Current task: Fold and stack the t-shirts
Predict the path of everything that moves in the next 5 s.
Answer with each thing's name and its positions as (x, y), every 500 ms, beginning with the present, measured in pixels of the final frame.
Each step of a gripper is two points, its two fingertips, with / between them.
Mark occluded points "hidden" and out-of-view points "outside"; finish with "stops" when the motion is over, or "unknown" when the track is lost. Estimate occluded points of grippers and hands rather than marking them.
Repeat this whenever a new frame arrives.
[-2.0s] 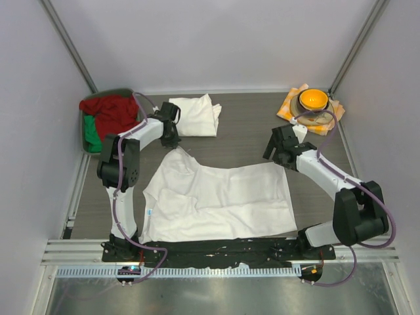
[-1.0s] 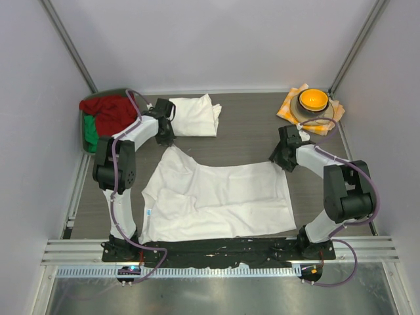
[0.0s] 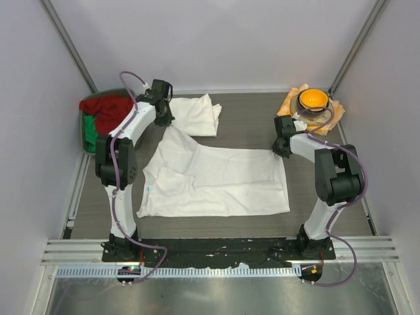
white t-shirt with blue label: (212, 177) (218, 180) (219, 187) (219, 192) (217, 195) (217, 195) (216, 195) (215, 191) (220, 180) (222, 174) (220, 173)
robot's left gripper: (168, 125)/(168, 125) (156, 145)/(156, 145) (157, 161)/(157, 161) (161, 186)/(161, 186) (142, 201)/(161, 187) (157, 189)/(178, 178) (167, 194)/(187, 184) (166, 190)/(185, 181) (177, 171)/(197, 165) (193, 145)/(212, 139) (173, 139)/(194, 132)
robot's right gripper: (279, 153)/(279, 153) (285, 140)/(285, 141) (290, 158)/(290, 158) (290, 176)/(290, 176) (274, 183)/(293, 192) (260, 167)/(278, 175) (246, 172)/(264, 176) (248, 175)/(265, 178) (252, 189)/(269, 193) (254, 195)/(271, 198) (253, 198)/(270, 201)

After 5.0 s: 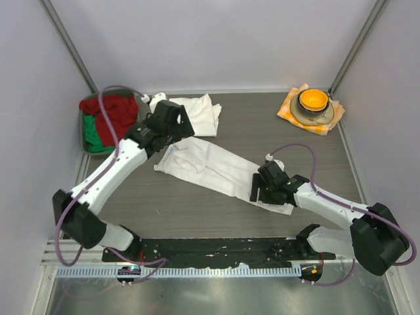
white t-shirt with blue label: (220, 173) (208, 183) (200, 190) (201, 192) (201, 192) (206, 192) (219, 193) (235, 184) (247, 169) (246, 167) (246, 165)
robot's left gripper: (168, 138)/(190, 130) (145, 146)/(168, 136) (139, 157)/(162, 146) (133, 159)/(157, 148) (134, 156)/(159, 146) (135, 155)/(160, 144) (135, 156)/(160, 146) (139, 156)/(163, 147) (151, 157)/(174, 148) (167, 178)/(188, 170) (197, 188)/(217, 182)
robot's right gripper: (251, 199)/(268, 201) (213, 224)/(230, 221) (177, 236)/(194, 226) (185, 157)/(204, 152) (176, 151)/(192, 146) (176, 151)/(190, 150) (204, 151)/(220, 152) (245, 144)/(261, 151) (246, 121)/(261, 126) (238, 121)/(262, 124) (260, 192)/(279, 198)

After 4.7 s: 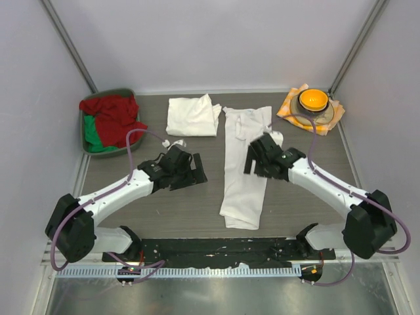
robot's left gripper: (185, 185)/(206, 179) (204, 193)/(224, 188) (209, 197)/(228, 192) (208, 198)/(227, 192) (207, 197)/(226, 192) (206, 197)/(226, 192) (206, 198)/(226, 192) (204, 199)/(224, 194) (203, 200)/(223, 195) stops
robot's right gripper: (248, 169)/(270, 173) (257, 198)/(274, 203) (254, 213)/(266, 216) (252, 214)/(262, 217) (258, 216)/(259, 217) (263, 217)/(274, 222) (253, 211)/(266, 215) (245, 214)/(256, 216) (246, 216)/(252, 217) (250, 219)/(252, 219) (258, 218)/(258, 218)

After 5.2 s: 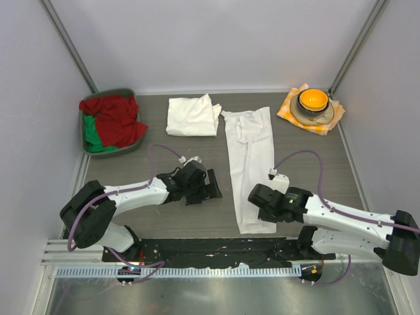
robot's left gripper: (202, 201)/(221, 196) (202, 201)/(221, 196) (224, 193)/(245, 190) (211, 205)/(233, 202) (195, 205)/(216, 200) (192, 204)/(213, 198) (201, 206)/(222, 200) (223, 221)/(244, 218) (240, 233)/(252, 230) (240, 228)/(246, 226) (235, 223)/(235, 223)
robot's right gripper: (262, 216)/(262, 216) (267, 219)/(279, 222) (253, 195)/(278, 197) (236, 206)/(259, 205) (237, 221)/(257, 220) (238, 224)/(250, 224) (237, 203)/(259, 203) (255, 206)/(278, 207) (258, 207)/(280, 209) (260, 209)/(282, 212) (259, 211)/(281, 214)

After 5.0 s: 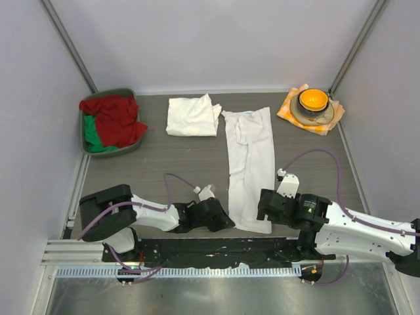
white t-shirt with blue label: (250, 169) (244, 173) (242, 173) (241, 174) (240, 175) (241, 176) (243, 177) (245, 166) (245, 160) (245, 158) (245, 156)
robot's left gripper: (233, 223)/(233, 223) (213, 227)/(213, 227) (215, 226)/(215, 226) (211, 227)/(211, 227) (210, 228)/(210, 228) (210, 229)/(210, 229) (220, 230)/(220, 230) (226, 202)/(226, 202) (229, 187)/(229, 187) (235, 170)/(235, 170) (210, 155)/(227, 144)
robot's right gripper: (259, 212)/(281, 215) (252, 229)/(271, 232) (243, 223)/(259, 228) (237, 229)/(250, 233) (244, 231)/(252, 234) (243, 232)/(243, 232) (254, 234)/(254, 234) (253, 212)/(253, 212) (259, 193)/(259, 193) (257, 175)/(258, 175) (255, 151)/(276, 159)

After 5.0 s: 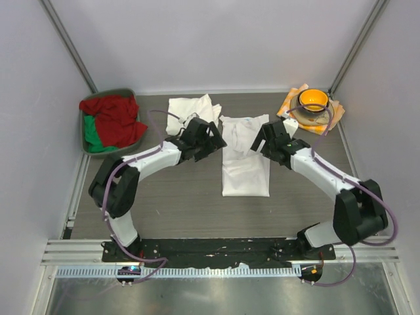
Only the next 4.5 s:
white t-shirt with blue label: (245, 156) (245, 156) (245, 156) (246, 156) (246, 156) (246, 156) (246, 157) (238, 170) (235, 185) (232, 176)
robot's left gripper: (209, 155)/(226, 145) (215, 192)/(235, 188) (215, 196)/(234, 191) (226, 191)/(229, 190) (226, 190)/(227, 190) (226, 189)/(226, 189) (226, 189)/(226, 189) (220, 207)/(220, 207) (219, 229)/(219, 229) (224, 202)/(224, 202)
robot's right gripper: (257, 147)/(277, 156) (263, 173)/(284, 180) (264, 182)/(285, 190) (263, 183)/(283, 191) (264, 191)/(281, 198) (261, 189)/(275, 196) (263, 190)/(266, 192) (262, 200)/(262, 200) (261, 211)/(261, 211) (259, 192)/(260, 192)

